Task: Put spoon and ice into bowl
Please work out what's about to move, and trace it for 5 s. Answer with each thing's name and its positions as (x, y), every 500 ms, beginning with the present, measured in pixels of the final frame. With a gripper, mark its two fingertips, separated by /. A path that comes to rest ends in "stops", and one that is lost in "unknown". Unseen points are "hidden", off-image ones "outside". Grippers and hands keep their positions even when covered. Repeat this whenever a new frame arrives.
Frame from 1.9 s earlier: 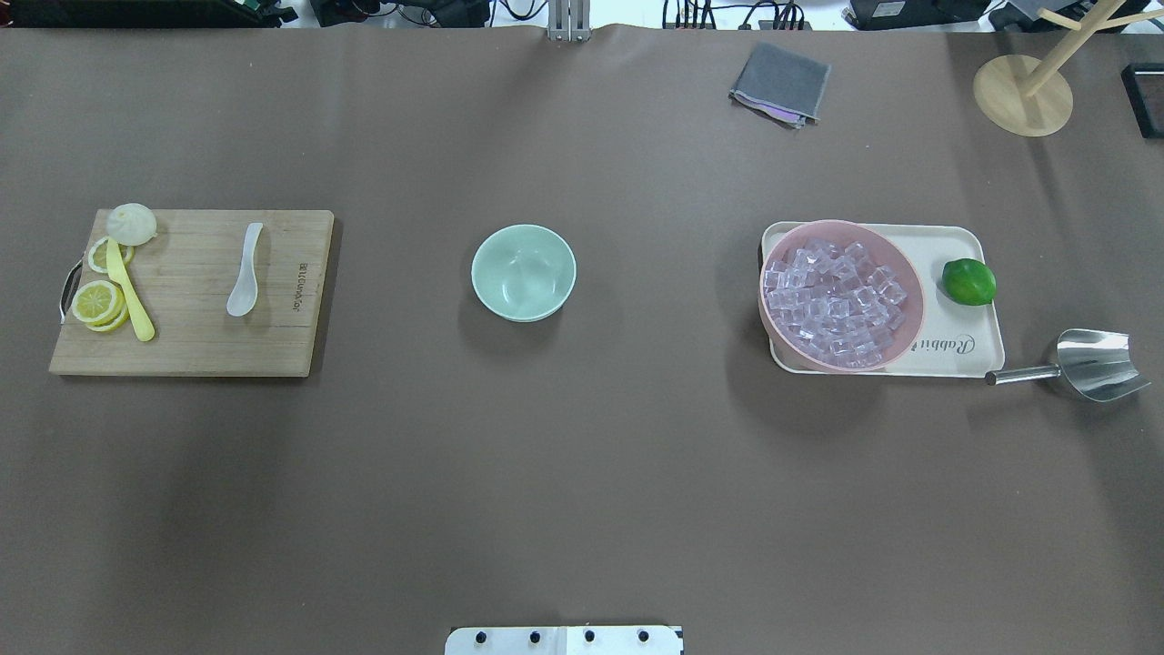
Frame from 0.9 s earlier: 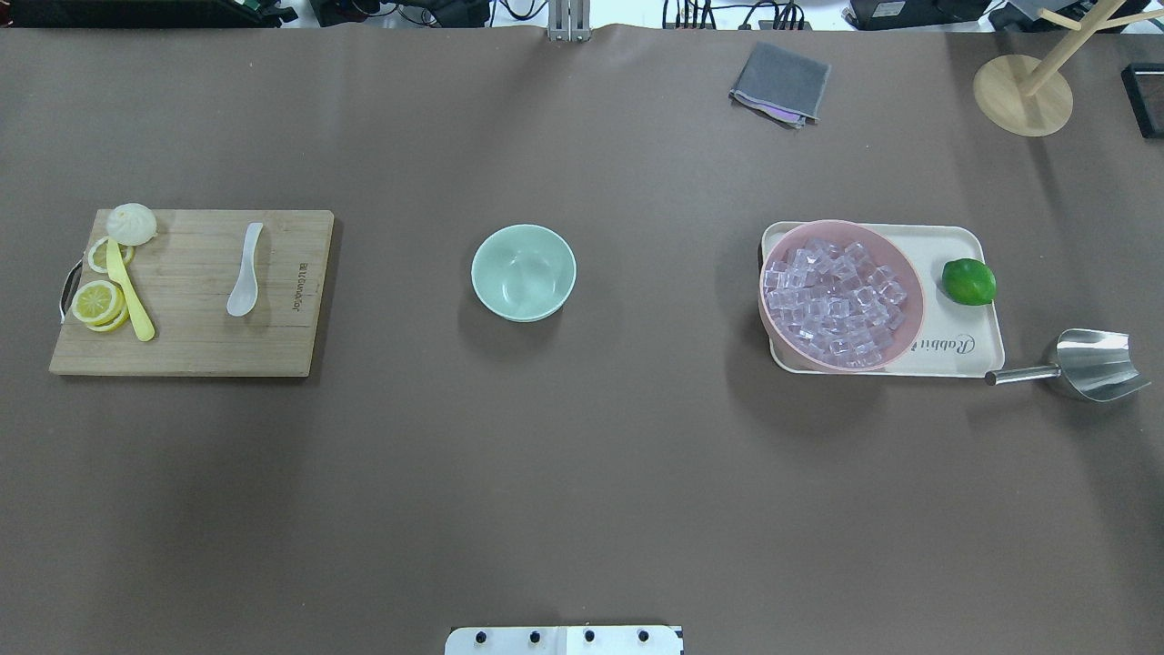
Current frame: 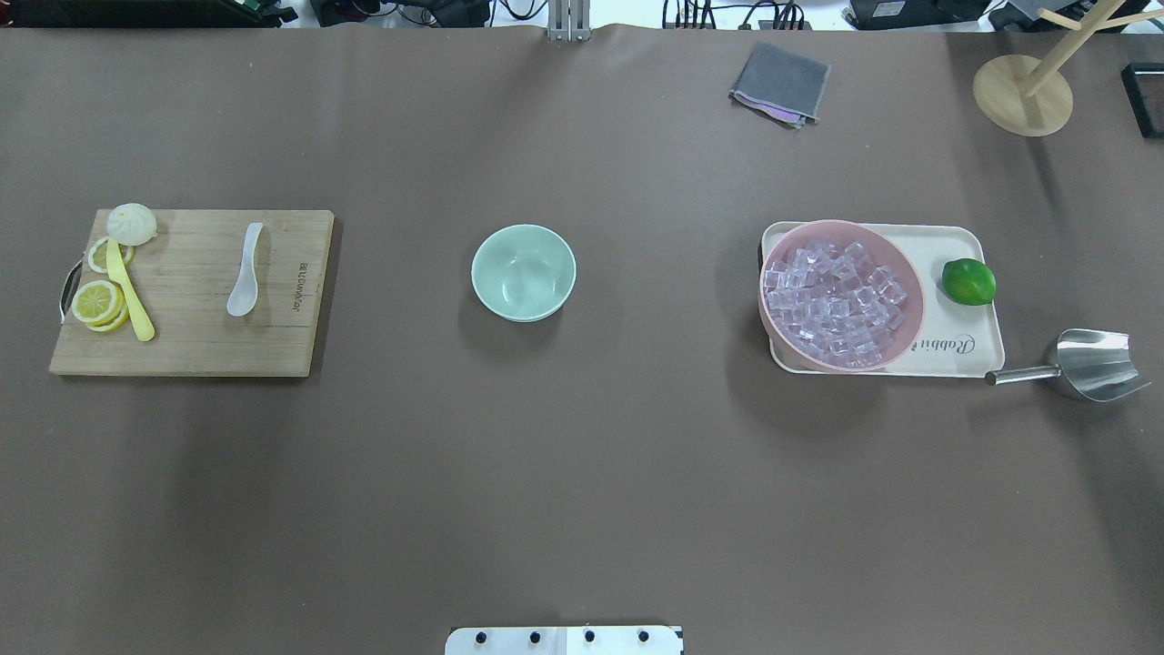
white ceramic spoon: (245, 273) (245, 273) (245, 273) (245, 273) (245, 273) (245, 273) (253, 268) (287, 249) (397, 237) (460, 250) (509, 264)
robot's left gripper: outside outside (111, 175)/(168, 187) (194, 216)/(253, 221) (214, 237)/(269, 243) (235, 251)/(270, 256) (252, 257)/(262, 258) (285, 234)/(295, 234) (392, 220)/(402, 216) (469, 239)/(478, 235) (479, 256)/(507, 242)
robot's right gripper: outside (1095, 201)/(1151, 162) (935, 202)/(996, 173) (882, 229)/(952, 202) (862, 243)/(933, 216) (861, 246)/(931, 218) (859, 246)/(929, 218) (854, 250)/(924, 222) (828, 255)/(901, 241) (798, 261)/(870, 260) (789, 266)/(861, 266)

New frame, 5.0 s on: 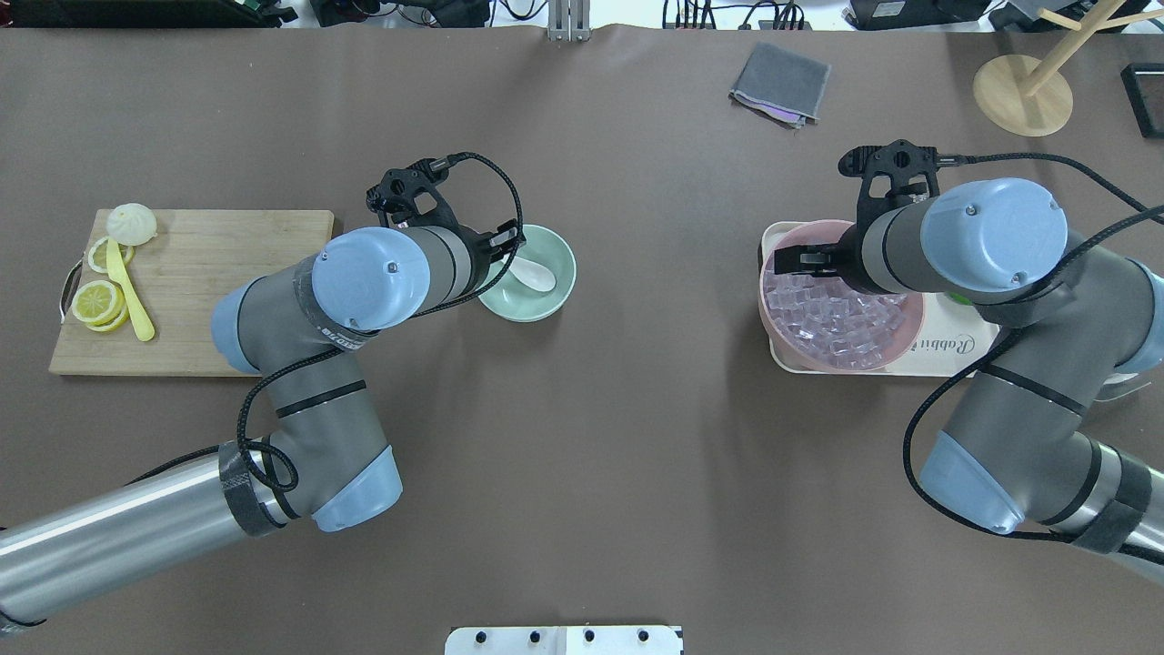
robot's left gripper: (479, 256)/(508, 242) (432, 258)/(497, 242) (326, 231)/(392, 228) (315, 230)/(381, 227) (314, 230)/(380, 227) (314, 230)/(380, 227) (315, 231)/(381, 228) (287, 212)/(354, 212) (134, 136)/(201, 151) outside outside
robot's right gripper: (789, 266)/(861, 266) (795, 271)/(868, 271) (802, 292)/(873, 295) (800, 308)/(848, 316) (798, 319)/(831, 325) (796, 324)/(826, 330) (798, 326)/(820, 330) (776, 291)/(799, 294) (688, 251)/(712, 254) (600, 256)/(624, 257) (561, 273)/(584, 273)

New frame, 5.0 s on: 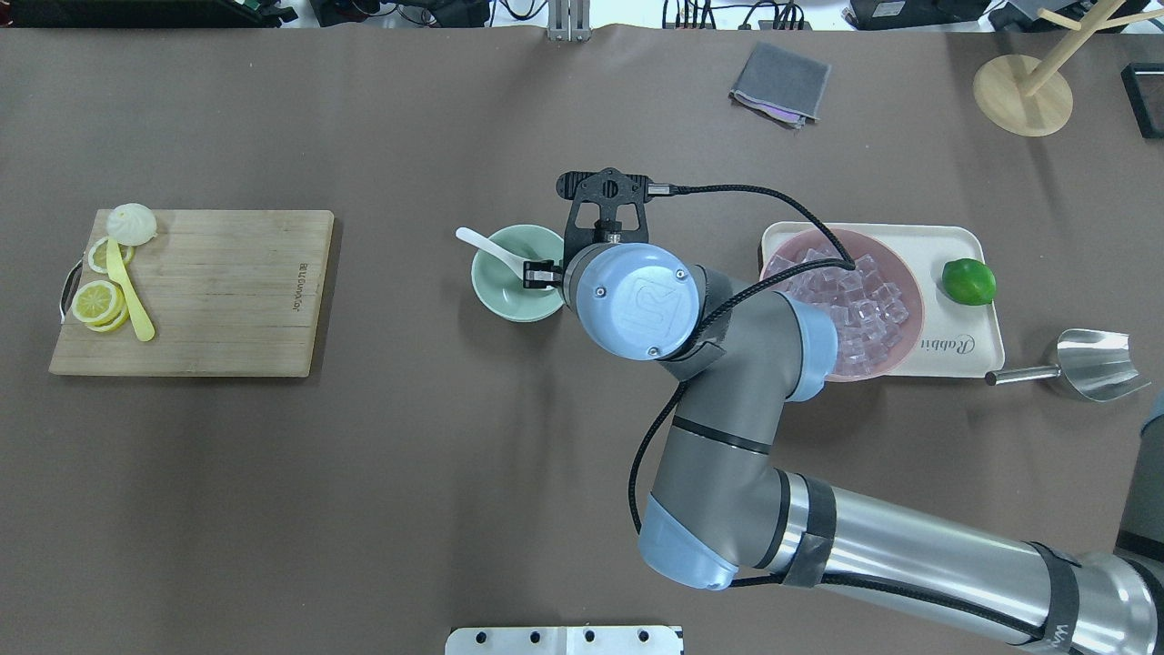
robot's right gripper: (560, 273)/(583, 273) (536, 293)/(558, 293) (524, 299)/(560, 299) (513, 286)/(582, 287) (593, 234)/(660, 238) (758, 186)/(826, 186) (994, 205)/(1065, 190) outside outside outside outside

